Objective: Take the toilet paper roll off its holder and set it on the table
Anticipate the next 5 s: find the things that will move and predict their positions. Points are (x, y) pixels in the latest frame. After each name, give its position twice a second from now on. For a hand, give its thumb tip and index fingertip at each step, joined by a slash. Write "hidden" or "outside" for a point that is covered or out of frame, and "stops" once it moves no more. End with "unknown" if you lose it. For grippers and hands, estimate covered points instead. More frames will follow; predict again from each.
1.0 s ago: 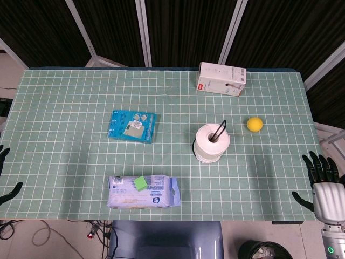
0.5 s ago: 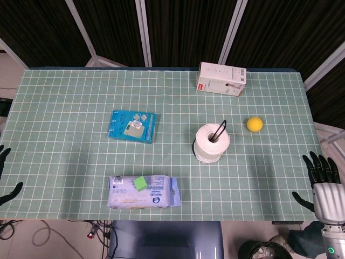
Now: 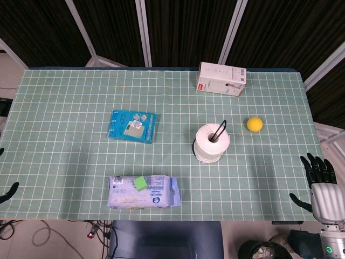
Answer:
white toilet paper roll: (211, 143) (211, 143) (211, 143) (211, 143) (211, 143) (207, 142) (205, 139) (207, 133) (228, 111) (276, 88) (289, 118)
black wire roll holder: (209, 144) (209, 144) (209, 144) (209, 144) (209, 144) (206, 143) (203, 138) (203, 139) (207, 134) (210, 131) (210, 131)
right robot hand: (290, 194)/(301, 156) (271, 182)/(292, 144) (242, 168)/(261, 134) (221, 161)/(238, 130) (209, 159)/(225, 130) (201, 156)/(219, 128) (199, 151)/(217, 125) (201, 146)/(219, 120) (220, 127)/(244, 99) (262, 108)/(295, 73) (277, 136)/(305, 106)

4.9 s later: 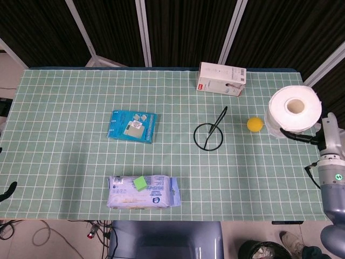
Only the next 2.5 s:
white toilet paper roll: (293, 111) (262, 164) (230, 171) (219, 174) stops
right robot hand: (280, 129)/(309, 99) (256, 179)/(277, 151) (225, 186)/(242, 156) (216, 190)/(227, 156) (241, 186)/(254, 146) (282, 190)/(292, 152)

